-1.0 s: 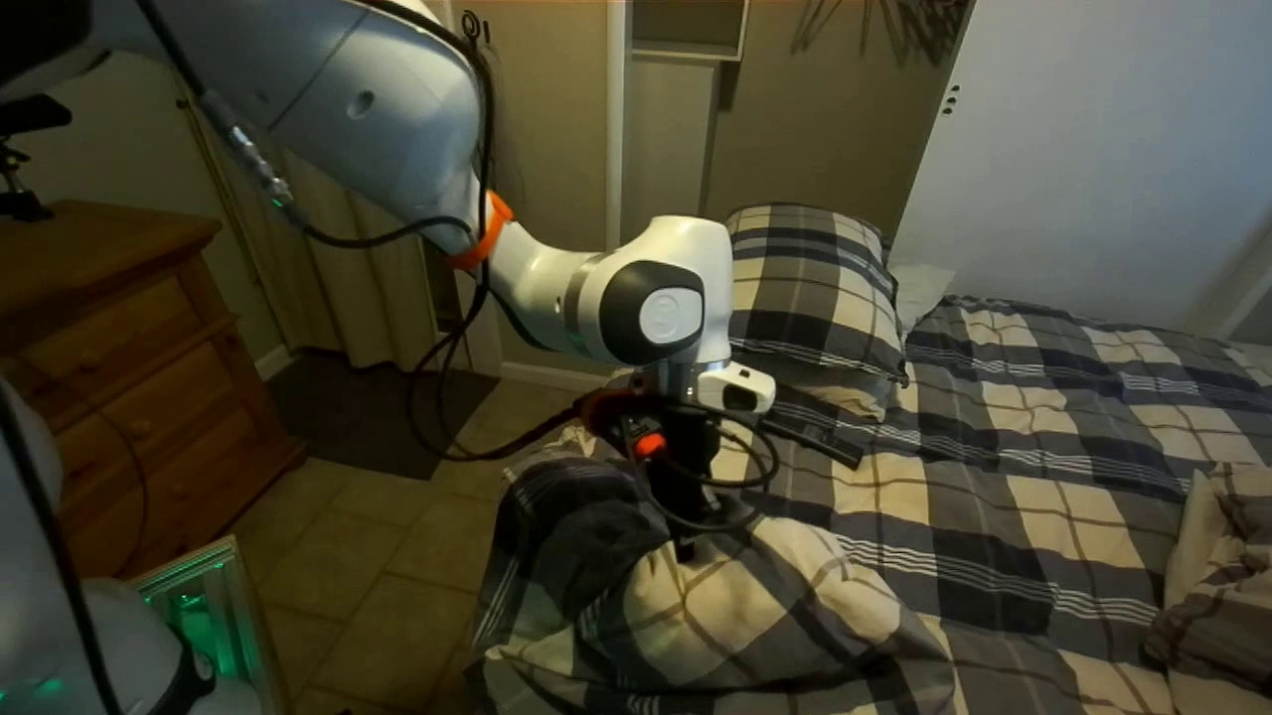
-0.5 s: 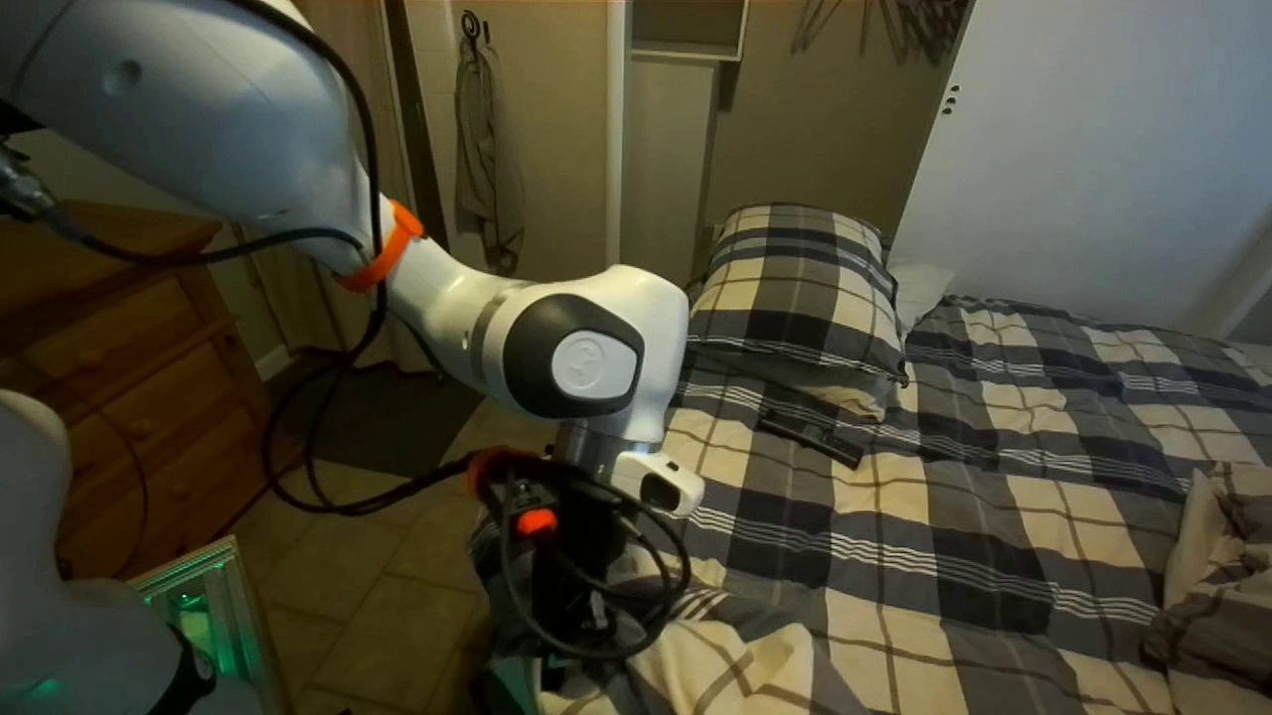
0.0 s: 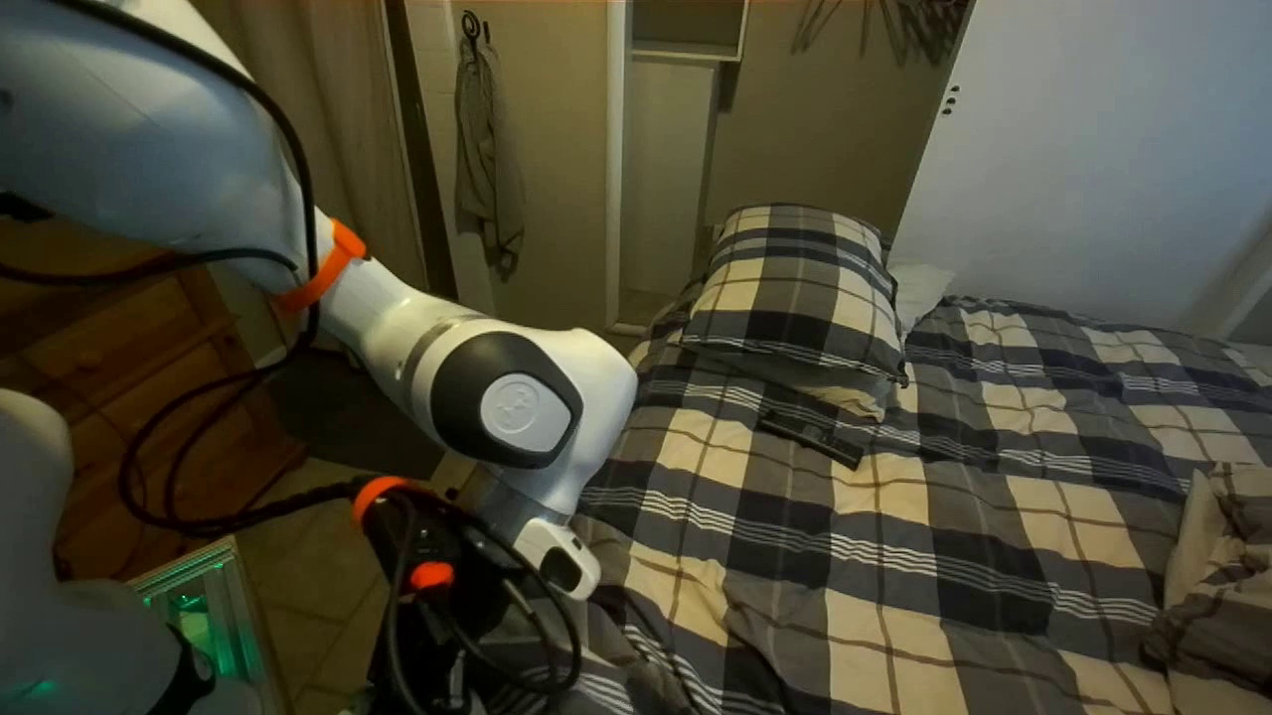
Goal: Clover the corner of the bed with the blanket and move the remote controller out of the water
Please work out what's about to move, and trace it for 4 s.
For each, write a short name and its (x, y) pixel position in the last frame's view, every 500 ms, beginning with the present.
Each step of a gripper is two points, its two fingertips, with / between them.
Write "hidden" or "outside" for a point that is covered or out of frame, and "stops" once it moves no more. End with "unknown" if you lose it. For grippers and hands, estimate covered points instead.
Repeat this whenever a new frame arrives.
gripper: outside outside outside outside/(433, 685) (562, 710)/(555, 626) (606, 676)/(602, 588) (583, 648)/(594, 556) (584, 625)/(597, 534) (584, 625)/(597, 533)

